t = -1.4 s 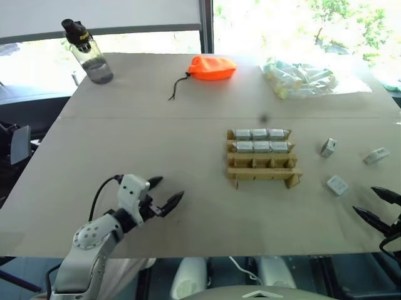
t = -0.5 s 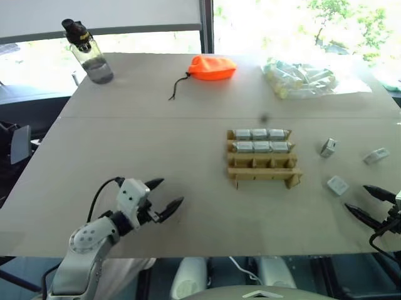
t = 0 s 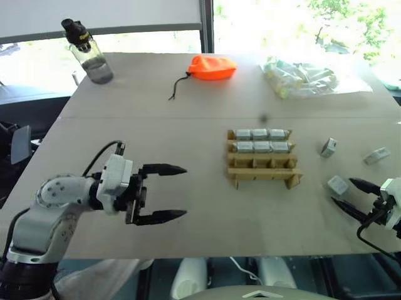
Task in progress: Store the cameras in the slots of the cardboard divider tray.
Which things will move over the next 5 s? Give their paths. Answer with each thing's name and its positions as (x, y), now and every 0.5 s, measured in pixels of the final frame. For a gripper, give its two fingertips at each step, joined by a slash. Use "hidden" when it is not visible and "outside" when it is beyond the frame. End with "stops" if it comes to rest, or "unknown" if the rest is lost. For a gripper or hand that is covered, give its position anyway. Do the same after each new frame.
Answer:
small silver camera: (337, 185) (332, 171) (327, 157) (305, 140) (276, 146) (246, 151) (246, 151) (248, 154) (248, 158) (247, 159) (246, 161)
left gripper: (187, 171)/(187, 212) (194, 162)/(194, 200) (201, 152)/(202, 188) (217, 137)/(222, 168) (230, 139)/(234, 165) (242, 140)/(246, 162) (244, 142)/(248, 156) (246, 146)/(249, 157) (245, 149)/(249, 161) (242, 143)/(247, 159) (236, 128)/(244, 150)
right gripper: (348, 179)/(331, 197) (342, 165)/(327, 183) (335, 150)/(323, 168) (311, 131)/(304, 151) (279, 138)/(277, 156) (246, 144)/(251, 162) (253, 142)/(255, 168) (299, 159)/(292, 188) (345, 180)/(332, 209) (358, 179)/(343, 207) (363, 165)/(342, 186)

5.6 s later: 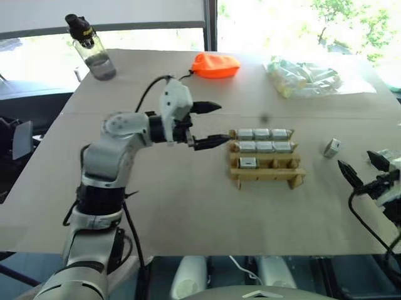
small silver camera: (330, 148) (330, 148) (330, 148) (330, 148) (313, 148) (268, 155) (267, 156) (267, 156) (268, 157) (266, 160) (264, 163)
left gripper: (222, 107)/(232, 137) (203, 112)/(211, 146) (187, 124)/(192, 162) (188, 124)/(191, 164) (192, 124)/(194, 164) (194, 124)/(196, 164) (191, 128)/(192, 168) (189, 132)/(190, 171) stops
right gripper: (367, 151)/(338, 160) (357, 147)/(328, 151) (343, 146)/(316, 144) (337, 146)/(322, 146) (317, 146)/(306, 149) (270, 148)/(261, 160) (270, 149)/(261, 163) (271, 148)/(262, 163) (271, 149)/(263, 164) (266, 152)/(262, 166) (264, 153)/(269, 182)

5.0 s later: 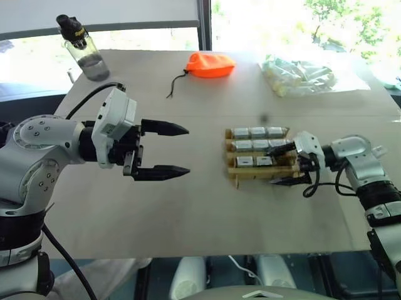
small silver camera: (377, 156) hidden (377, 156) hidden hidden hidden hidden (278, 152) (279, 156) (286, 157) (284, 157)
left gripper: (189, 133)/(190, 171) (196, 136)/(196, 174) (205, 139)/(203, 177) (206, 140)/(204, 178) (204, 138)/(203, 176) (204, 137)/(203, 174) (204, 138)/(204, 176) (201, 136)/(202, 174) (197, 136)/(198, 176) (194, 137)/(196, 176) (194, 134)/(195, 174)
right gripper: (264, 153)/(269, 182) (323, 140)/(314, 165) (398, 136)/(364, 130) (389, 156)/(362, 140) (383, 154)/(362, 136) (379, 153)/(369, 145) (365, 92)/(353, 94) (299, 128)/(296, 139) (273, 146)/(273, 160) (281, 148)/(281, 162) (279, 149)/(279, 163)

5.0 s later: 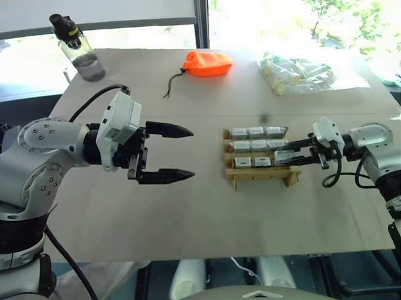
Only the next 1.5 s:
left gripper: (194, 134)/(195, 174) (193, 134)/(195, 174) (191, 139)/(194, 176) (183, 157)/(193, 186)
right gripper: (279, 149)/(279, 163) (277, 152)/(279, 169) (288, 150)/(292, 179) (328, 157)/(323, 184)

